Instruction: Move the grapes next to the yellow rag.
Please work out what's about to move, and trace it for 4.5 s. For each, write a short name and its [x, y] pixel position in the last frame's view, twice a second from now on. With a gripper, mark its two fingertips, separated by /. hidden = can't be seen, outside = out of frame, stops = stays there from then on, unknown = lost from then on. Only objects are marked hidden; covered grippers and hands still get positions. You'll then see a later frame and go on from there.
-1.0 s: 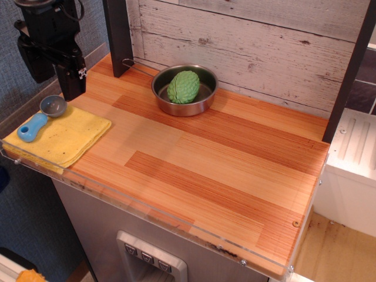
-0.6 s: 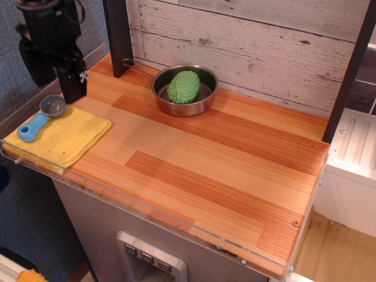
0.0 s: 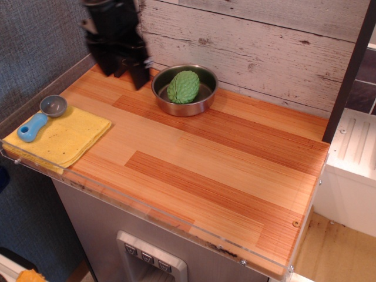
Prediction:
green bumpy toy gourd: [183, 88] [183, 88] [183, 88] [178, 86] [181, 73] [140, 102] [118, 143] [123, 147] [130, 155] [130, 155]
black robot gripper: [110, 74]/[140, 88] [157, 60]/[191, 71] [157, 74]/[190, 85] [159, 92]/[189, 103] [164, 79]/[193, 89] [122, 106]/[149, 120] [100, 147]/[126, 162] [103, 146]/[130, 161] [106, 115]/[139, 135] [100, 85]/[131, 102]

